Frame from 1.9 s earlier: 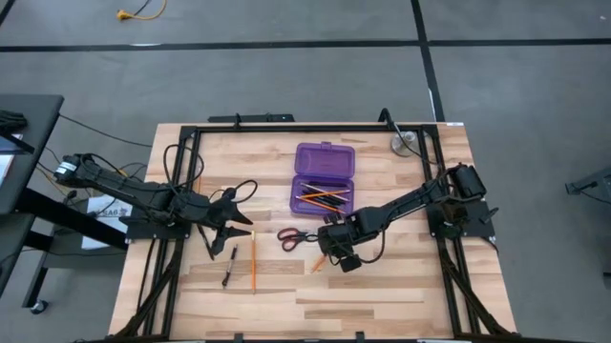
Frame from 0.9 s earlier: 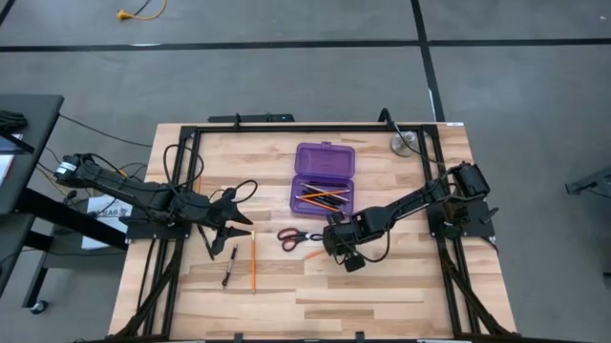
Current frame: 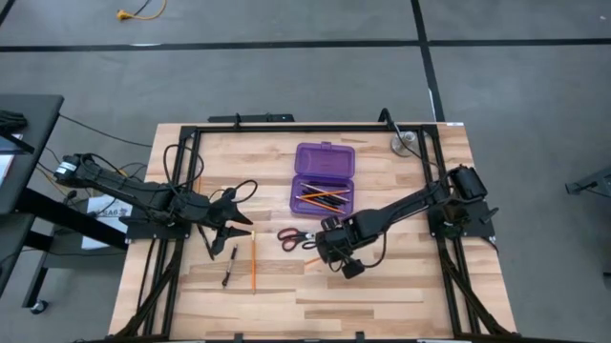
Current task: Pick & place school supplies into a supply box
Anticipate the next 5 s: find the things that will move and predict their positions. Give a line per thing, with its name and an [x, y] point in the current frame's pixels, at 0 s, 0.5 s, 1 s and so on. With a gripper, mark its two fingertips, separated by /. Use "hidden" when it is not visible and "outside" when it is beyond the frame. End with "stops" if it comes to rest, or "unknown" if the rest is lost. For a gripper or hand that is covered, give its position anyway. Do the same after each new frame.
orange pencil: [332, 254] [330, 209] [324, 191] stops
robot's left gripper: [254, 225]/[252, 233] [254, 225]/[253, 233] [254, 226]/[252, 234] [254, 226]/[252, 235] [253, 226]/[252, 235] [255, 223]/[254, 231] [260, 218]/[263, 225] [263, 231]/[266, 237] [275, 241]/[278, 247] [279, 256]/[284, 261] [262, 264]/[268, 269]
robot's right gripper: [332, 253]/[332, 253] [330, 213]/[330, 213] [325, 190]/[325, 190] [324, 189]/[324, 188] [346, 199]/[346, 199] [355, 233]/[355, 233] [352, 230]/[352, 230] [350, 244]/[350, 244] [355, 272]/[355, 272] [360, 278]/[360, 278] [364, 281]/[364, 281]

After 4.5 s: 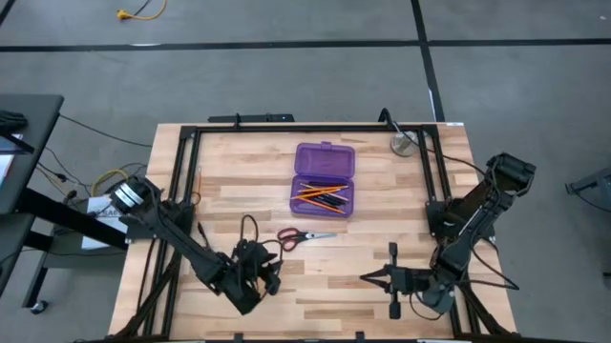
robot's left gripper: [279, 256]/[284, 261] [262, 264]/[268, 269] [248, 259]/[255, 263] [246, 261]/[255, 265] [249, 252]/[258, 256] [249, 253]/[258, 256] [249, 256]/[258, 258] [253, 258]/[257, 259] [256, 259]/[257, 260] [258, 260]/[259, 261] [268, 266]/[268, 266]
robot's right gripper: [360, 278]/[360, 278] [364, 281]/[364, 281] [364, 281]/[364, 281] [364, 283]/[364, 283] [364, 284]/[364, 284] [364, 284]/[364, 284] [365, 286]/[365, 286] [365, 287]/[365, 287] stops

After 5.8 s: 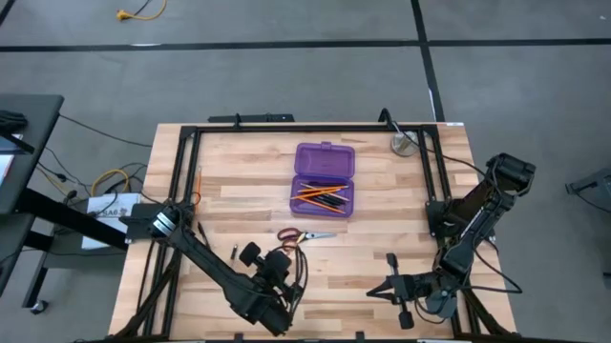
orange pencil: [282, 259] [302, 233] hidden [321, 191] stops
robot's left gripper: [283, 257]/[284, 257] [299, 235]/[299, 235] [333, 199]/[333, 199] [346, 181]/[346, 181] [344, 187]/[344, 187] [332, 185]/[332, 185] [326, 185]/[326, 186] [328, 183]/[327, 189] [335, 181]/[336, 189] [311, 202]/[313, 210] [264, 214]/[268, 221]
robot's right gripper: [367, 295]/[367, 295] [368, 298]/[368, 298] [371, 303]/[371, 303] [373, 305]/[373, 305] [370, 297]/[370, 297] [371, 295]/[371, 295] [372, 292]/[372, 292] [372, 292]/[372, 292] [371, 286]/[371, 286] [370, 278]/[370, 278] [363, 271]/[363, 271]

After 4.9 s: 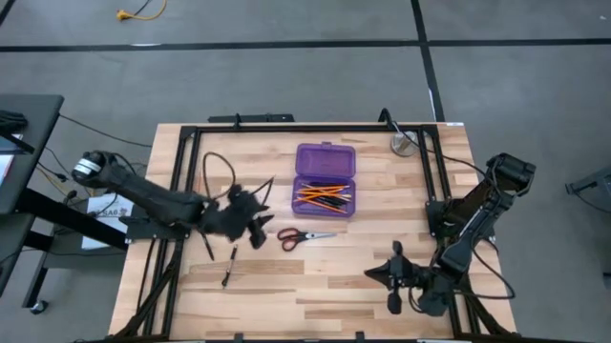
robot's left gripper: [271, 208]/[275, 215] [249, 235]/[253, 241] [229, 258]/[236, 263] [224, 263]/[232, 267] [225, 262]/[232, 265] [224, 259]/[231, 262] [225, 261]/[232, 264] [228, 264]/[235, 267] [232, 266]/[234, 267] [240, 263]/[241, 264] [280, 222]/[281, 223]
robot's right gripper: [365, 273]/[365, 273] [362, 273]/[362, 273] [362, 281]/[362, 281] [362, 282]/[362, 282] [363, 284]/[363, 284] [365, 288]/[365, 288] [367, 291]/[367, 291] [368, 291]/[368, 291] [368, 292]/[368, 292] [368, 292]/[368, 292] [373, 297]/[373, 297]

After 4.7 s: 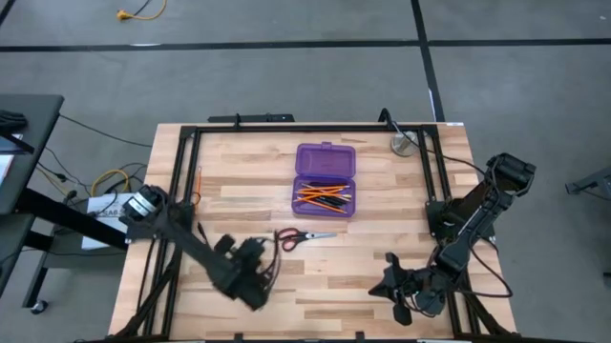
black and silver pen: hidden hidden hidden hidden hidden hidden [305, 199] [305, 199] [306, 200] [313, 205] [318, 208]
robot's left gripper: [252, 252]/[253, 253] [301, 202]/[302, 203] [323, 196]/[323, 197] [327, 201]/[327, 204] [322, 200]/[323, 208] [318, 212]/[320, 224] [319, 261]/[319, 275] [312, 277]/[312, 291] [287, 253]/[288, 268] [283, 223]/[284, 235] [295, 224]/[297, 234]

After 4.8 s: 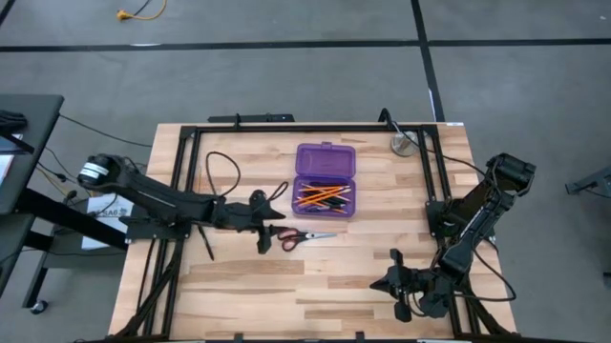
red-handled scissors: [303, 237] [303, 237] [303, 237] [303, 237] [303, 237] [304, 240] [306, 241] [311, 232] [319, 217] [321, 197] [322, 186]
robot's left gripper: [287, 218]/[289, 228] [303, 230]/[305, 240] [290, 235]/[292, 246] [288, 233]/[291, 244] [287, 235]/[289, 245] [287, 239]/[289, 245] [288, 240]/[289, 244] [300, 245]/[300, 249] [304, 222]/[304, 226] [306, 187]/[307, 191] [308, 188]/[308, 191]

